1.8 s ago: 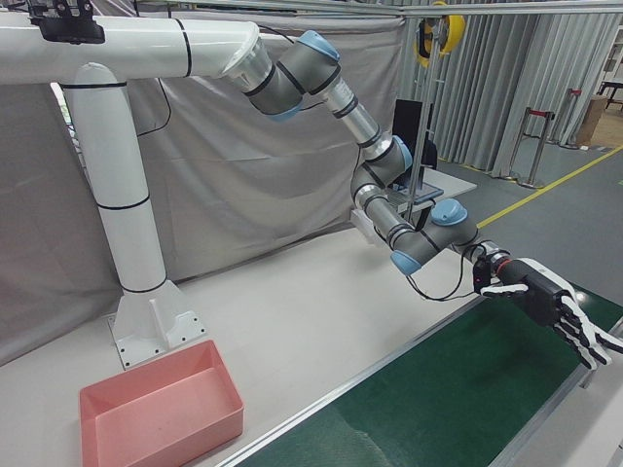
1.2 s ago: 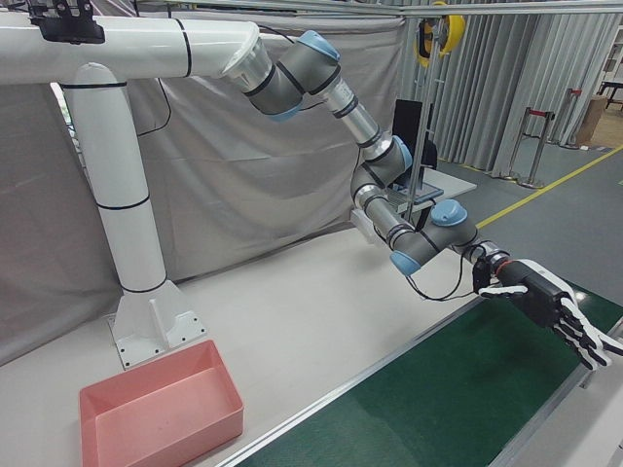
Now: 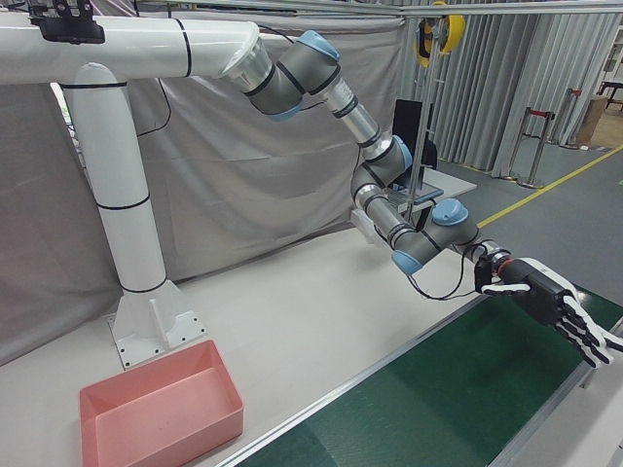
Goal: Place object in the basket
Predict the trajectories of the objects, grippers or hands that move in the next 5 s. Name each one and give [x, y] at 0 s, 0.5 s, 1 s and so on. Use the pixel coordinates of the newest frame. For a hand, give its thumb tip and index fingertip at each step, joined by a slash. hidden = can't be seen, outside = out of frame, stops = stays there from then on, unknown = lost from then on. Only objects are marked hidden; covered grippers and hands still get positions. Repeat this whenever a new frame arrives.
plastic drink bottle with yellow cap: hidden hidden hidden [330, 461] [353, 447] [377, 433] [374, 415] [341, 393] [246, 359] [177, 356] [172, 380]
five-fingered robot hand: [483, 289]/[621, 350] [460, 305]/[600, 381] [438, 322]/[577, 413] [412, 337]/[544, 439] [378, 349]/[479, 451] [343, 362]/[415, 464] [333, 378]/[373, 441] [314, 382]/[322, 407] [248, 339]/[222, 377] [185, 329]/[151, 372] [160, 320]/[125, 381]

